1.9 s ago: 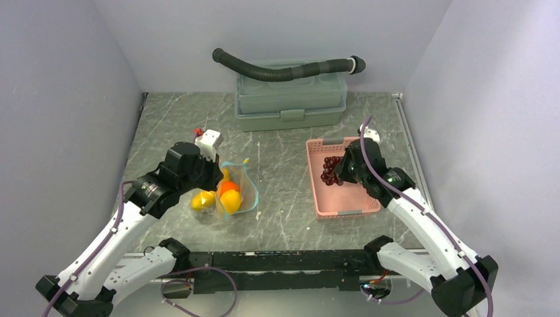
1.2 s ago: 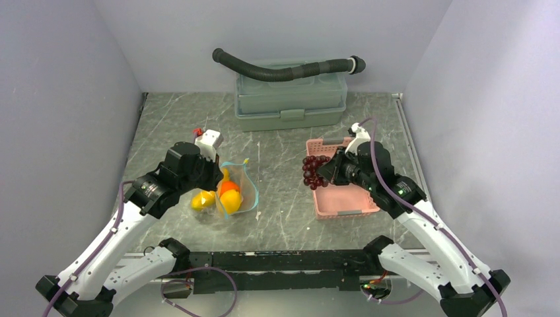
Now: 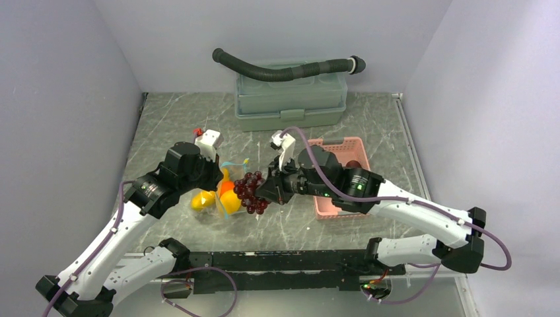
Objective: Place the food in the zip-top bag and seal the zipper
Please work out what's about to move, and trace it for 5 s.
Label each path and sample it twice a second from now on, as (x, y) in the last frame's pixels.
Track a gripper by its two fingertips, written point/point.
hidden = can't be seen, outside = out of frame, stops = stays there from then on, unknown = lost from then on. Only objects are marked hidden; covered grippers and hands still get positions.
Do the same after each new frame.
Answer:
bunch of dark red grapes: (251, 193) (239, 194) (232, 193) (232, 185) (227, 182) (225, 180) (227, 183) (227, 183) (227, 183) (230, 181) (234, 178)
yellow lemon-like fruit: (231, 201) (231, 201) (231, 201) (231, 201) (226, 201) (222, 199) (220, 202) (219, 203) (219, 203) (226, 202) (235, 201)
small yellow fruit: (203, 201) (203, 201) (203, 201) (203, 200) (197, 198) (192, 198) (192, 198) (192, 198) (192, 198) (203, 198) (216, 197)
orange fruit: (229, 190) (229, 190) (229, 190) (227, 190) (221, 191) (216, 191) (215, 193) (214, 194) (214, 194) (225, 194) (238, 193)
robot's right gripper: (257, 190)/(258, 190) (245, 192)/(246, 192) (238, 193)/(239, 193) (238, 184)/(238, 184) (226, 180)/(227, 180) (221, 176)/(222, 176) (220, 173)/(232, 171) (233, 174)/(245, 173) (242, 193)/(256, 192) (239, 199)/(250, 198) (248, 196)/(249, 196)

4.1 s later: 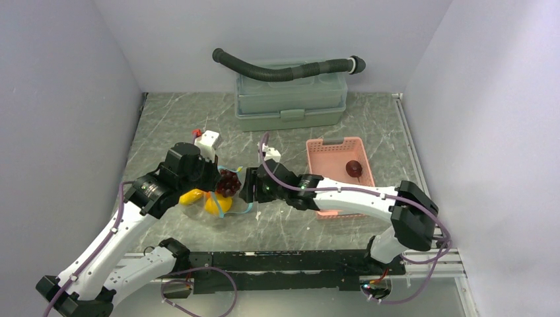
bunch of dark red grapes: (227, 183) (231, 180) (235, 177) (243, 179) (250, 178) (249, 174) (242, 170) (236, 172) stops
clear zip-top bag with blue zipper: (220, 192) (226, 190) (232, 188) (242, 185) (253, 186) (250, 182) (243, 181) (238, 183) stops
yellow lemon-like fruit: (219, 203) (228, 202) (236, 201) (250, 201) (255, 200) (249, 196) (241, 193) (235, 195) (236, 198) stops
small yellow fruit: (192, 198) (205, 198) (219, 197) (241, 209) (250, 206) (246, 209) (235, 205) (223, 206) (220, 207) stops
orange fruit: (214, 194) (228, 194) (241, 193) (259, 193) (266, 191) (263, 188) (254, 185) (244, 186) stops
robot's left gripper: (220, 176)/(220, 176) (220, 176)/(220, 176) (220, 176)/(220, 176) (221, 172)/(221, 172) (229, 176)/(229, 176) (228, 165)/(228, 165) (221, 161)/(221, 161) (222, 161)/(222, 161) (232, 168)/(232, 168) stops
robot's right gripper: (240, 195)/(254, 193) (241, 200)/(249, 199) (249, 192)/(249, 192) (259, 175)/(259, 175) (270, 176)/(270, 176) (272, 169)/(272, 169) (270, 168)/(270, 168) (263, 171)/(263, 171) (266, 175)/(269, 174) (273, 166)/(286, 164) (302, 159)/(319, 158)

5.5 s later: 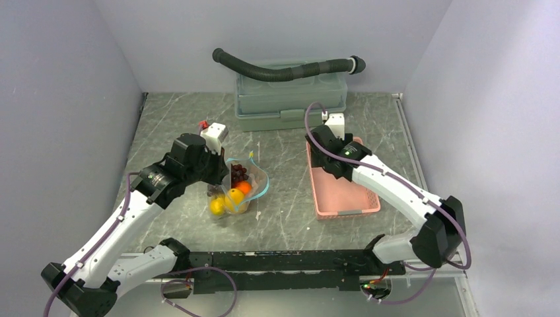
dark red round fruit: hidden (353, 170) (353, 170) (353, 170) (353, 170) (353, 170) (352, 166) (347, 155) (316, 155) (286, 159) (262, 175)
robot's right gripper: (322, 158)/(343, 157) (333, 163)/(355, 161) (340, 168)/(361, 166) (342, 167)/(363, 166) (344, 166)/(361, 165) (346, 168)/(362, 168) (347, 164)/(361, 164) (339, 152)/(354, 153) (313, 153)/(327, 152) (281, 163)/(294, 157) (254, 178)/(267, 169)

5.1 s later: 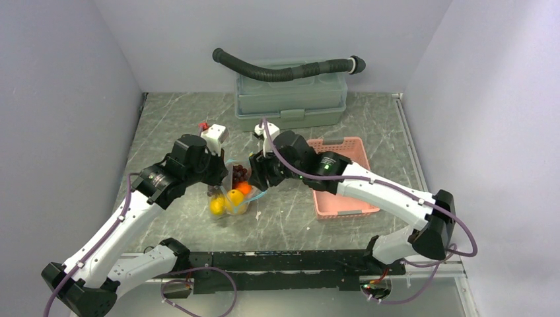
bunch of dark red grapes: (237, 175) (237, 175) (237, 175) (237, 175) (237, 175) (237, 175) (239, 175) (244, 177) (247, 181) stops
clear zip-top bag with blue zipper: (237, 187) (237, 187) (237, 187) (237, 187) (237, 187) (237, 187) (238, 187) (242, 186) (249, 188) (250, 191) (250, 195)
yellow lemon-like fruit: (235, 201) (235, 201) (235, 201) (235, 201) (235, 201) (235, 201) (238, 201) (244, 203) (248, 205) (246, 207) (247, 210)
small yellow fruit: (218, 206) (218, 206) (218, 206) (218, 206) (218, 206) (218, 206) (221, 206) (231, 209) (240, 215) stops
orange fruit: (243, 189) (243, 190) (243, 190) (243, 191) (243, 191) (243, 191) (245, 192) (252, 194) (258, 196) (257, 197) (258, 201)
robot's right gripper: (250, 180)/(262, 171) (245, 183)/(257, 174) (244, 180)/(260, 169) (244, 178)/(261, 167) (255, 177)/(272, 169) (258, 184)/(271, 181) (265, 183)/(265, 183) (264, 170)/(264, 170) (274, 180)/(275, 180) (276, 179)/(276, 179) (274, 177)/(285, 174)

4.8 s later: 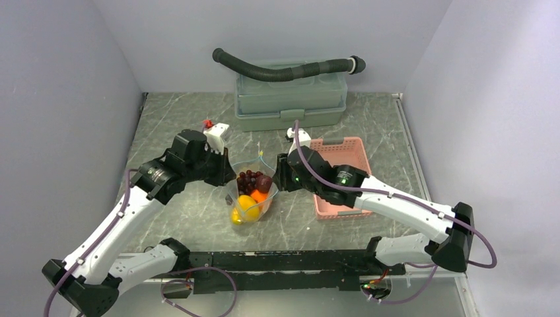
bunch of dark red grapes: (248, 182) (251, 190) (253, 198) (253, 208) (253, 214) (253, 216) (253, 219) (255, 221) (258, 224) (262, 227) (267, 232)
dark red round fruit: (263, 184) (264, 197) (264, 209) (263, 222) (262, 228) (262, 230) (262, 233) (261, 235) (261, 236) (260, 238) (259, 241)
clear zip-top bag with blue zipper: (250, 192) (250, 200) (250, 209) (248, 219) (247, 224) (247, 226) (247, 228) (250, 230) (253, 232) (256, 235) (258, 239)
yellow lemon-like fruit: (248, 208) (245, 214) (243, 219) (241, 227) (241, 232) (242, 234) (242, 236) (243, 239) (245, 241) stops
small yellow fruit: (238, 215) (234, 218) (229, 220) (226, 223) (226, 226) (227, 228) (227, 231) (233, 238) (242, 248) (245, 253) (239, 252)
orange fruit: (258, 198) (257, 207) (256, 216) (253, 225) (252, 231) (252, 234) (253, 237) (257, 241) (265, 247) (267, 253) (263, 258)
yellow banana-like fruit: hidden hidden (252, 193) (255, 197) (258, 202) (259, 205) (260, 207) (266, 213) (277, 222) (284, 230) (288, 236)
robot's left gripper: (236, 176)/(236, 176) (241, 181)/(241, 181) (244, 187)/(244, 187) (246, 200)/(246, 200) (247, 206)/(247, 206) (248, 208)/(248, 208) (249, 209)/(249, 209) (249, 209)/(249, 209) (247, 206)/(248, 209) (242, 191)/(248, 207) (250, 184)/(254, 207)
robot's right gripper: (274, 178)/(281, 176) (278, 173)/(291, 167) (286, 180)/(298, 165) (284, 205)/(287, 185) (279, 222)/(276, 203) (273, 223)/(269, 207) (270, 217)/(269, 211) (272, 215)/(272, 214) (275, 210)/(275, 210) (279, 216)/(279, 215) (280, 221)/(280, 220)

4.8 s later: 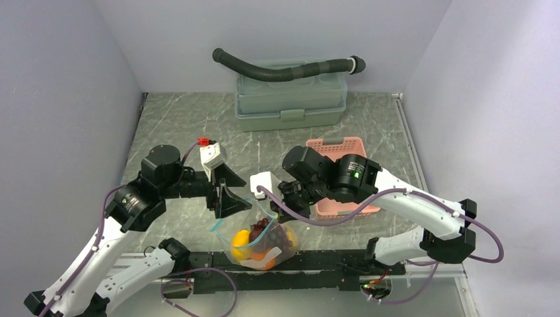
dark red round fruit: (259, 241) (258, 240) (255, 236) (250, 225) (251, 223) (247, 223) (243, 224) stops
clear zip-top bag with blue zipper: (258, 238) (258, 239) (256, 236) (256, 227) (259, 225) (254, 226) (248, 227) stops
yellow lemon-like fruit: (242, 243) (242, 243) (240, 239) (236, 230) (239, 229) (234, 229) (230, 229) stops
orange fruit: (263, 258) (263, 258) (261, 254) (255, 245) (258, 244) (255, 244) stops
robot's left gripper: (246, 184)/(252, 205) (259, 186)/(259, 210) (267, 187)/(263, 210) (265, 190)/(263, 212) (263, 198)/(262, 211) (261, 204)/(261, 207) (258, 208)/(258, 208) stops
robot's right gripper: (279, 220)/(279, 219) (278, 220)/(278, 219) (271, 215)/(271, 214) (267, 203)/(267, 203) (268, 199)/(268, 199) (268, 200)/(268, 200) (267, 201)/(267, 200) (276, 211)/(277, 196) (270, 211)/(271, 194) (264, 211)/(264, 194) (261, 210)/(261, 200)

